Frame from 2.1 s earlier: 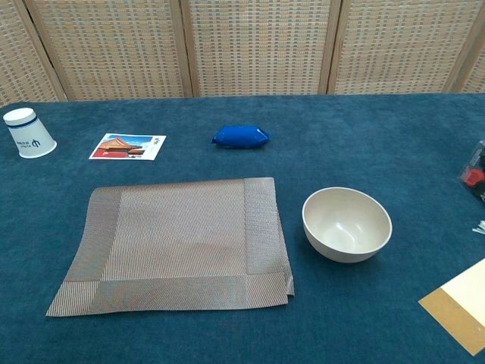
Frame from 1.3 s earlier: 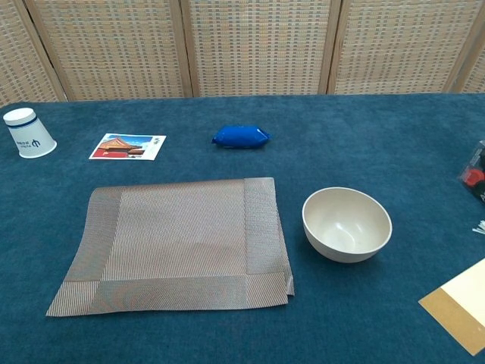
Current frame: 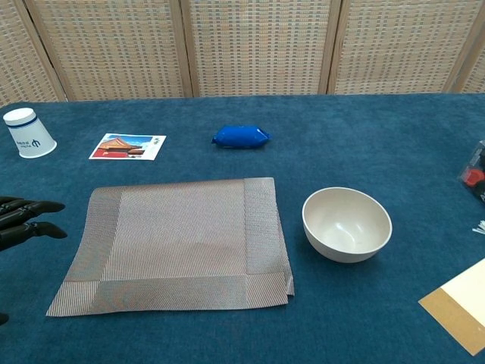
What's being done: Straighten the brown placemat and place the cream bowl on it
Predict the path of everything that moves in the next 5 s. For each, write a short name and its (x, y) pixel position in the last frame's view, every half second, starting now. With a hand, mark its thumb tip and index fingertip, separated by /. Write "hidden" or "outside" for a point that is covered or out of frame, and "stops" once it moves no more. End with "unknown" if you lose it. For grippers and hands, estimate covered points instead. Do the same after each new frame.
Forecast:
brown woven placemat: (177, 246) (177, 246) (177, 246) (179, 245) (180, 244) (180, 244) (180, 244) (180, 244) (180, 241) (180, 232) (184, 206)
left robot hand: (6, 318)/(64, 235) (36, 315)/(90, 234) (40, 318)/(94, 241) (49, 311)/(95, 249) (62, 296)/(92, 261) (63, 299)/(81, 277) (61, 306)/(65, 298) (61, 299)/(62, 293) (69, 256)/(69, 250) (89, 161)/(89, 154) (112, 101)/(112, 93)

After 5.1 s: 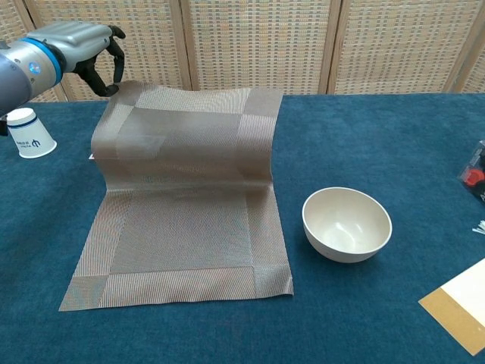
brown woven placemat: (185, 201) (186, 214) stops
cream bowl: (347, 224) (347, 224) (347, 224) (347, 224) (347, 224) (347, 224) (347, 224) (347, 224) (346, 224) (341, 221) (348, 202)
left robot hand: (117, 89)/(117, 81) (127, 102)/(138, 47) (97, 105)/(109, 40) (16, 83)/(23, 8) outside outside outside outside outside outside outside
right robot hand: outside outside outside outside outside outside (381, 287)/(344, 226) (355, 283)/(324, 231) (352, 275)/(332, 238) (350, 265)/(345, 243) (359, 242)/(363, 227)

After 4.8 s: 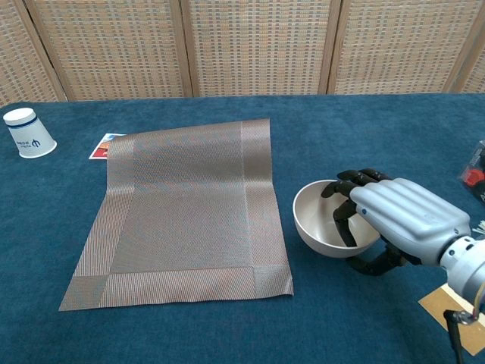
cream bowl: (337, 218) (363, 177) (426, 110) (474, 77) hidden hidden hidden hidden hidden hidden hidden
right robot hand: (349, 259)/(352, 246) (375, 216)/(379, 200) (431, 145)/(437, 125) (476, 113)/(483, 90) outside outside outside outside (468, 187)/(445, 80) (347, 265)/(307, 166) (312, 290)/(277, 206)

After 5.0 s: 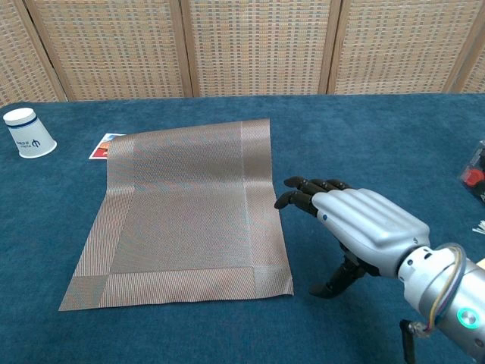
brown woven placemat: (186, 214) (186, 214) (186, 214) (186, 214) (184, 214) (183, 213) (183, 212) (198, 214) (246, 210) (315, 196) (343, 206)
right robot hand: (312, 290)/(277, 206) (309, 306)/(274, 223) (299, 303)/(271, 222) (288, 291)/(260, 226) (276, 277)/(256, 234) (268, 267)/(262, 249) (268, 260)/(267, 253) (299, 242)/(296, 232) (373, 198)/(367, 186) (437, 124)/(431, 110) outside

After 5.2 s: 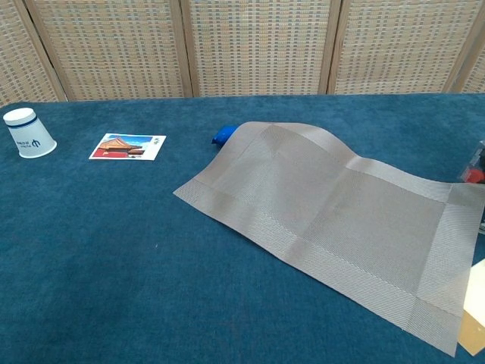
brown woven placemat: (343, 215) (343, 215) (343, 215) (343, 215) (343, 215) (343, 215) (343, 215) (343, 215) (333, 216) (319, 217) (269, 224)
left robot hand: outside outside (62, 171)/(98, 88) (129, 178)/(166, 110) (163, 196)/(203, 134) (173, 199)/(214, 141) (184, 194)/(221, 145) (200, 184)/(231, 148) (192, 177)/(213, 153) (179, 170)/(189, 159) (115, 195)/(131, 181)

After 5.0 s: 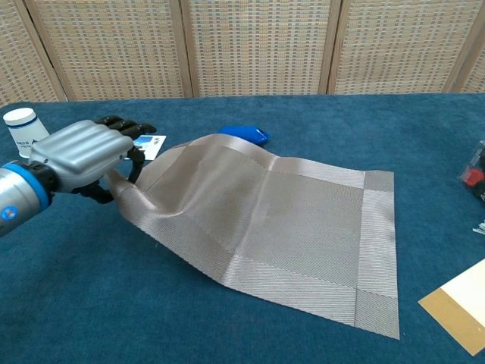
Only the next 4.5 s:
brown woven placemat: (269, 224) (222, 247) (208, 256) stops
left robot hand: (115, 195)/(131, 181) (52, 258)/(76, 242) (21, 291)/(62, 260) (3, 283)/(43, 189) outside outside outside outside outside outside

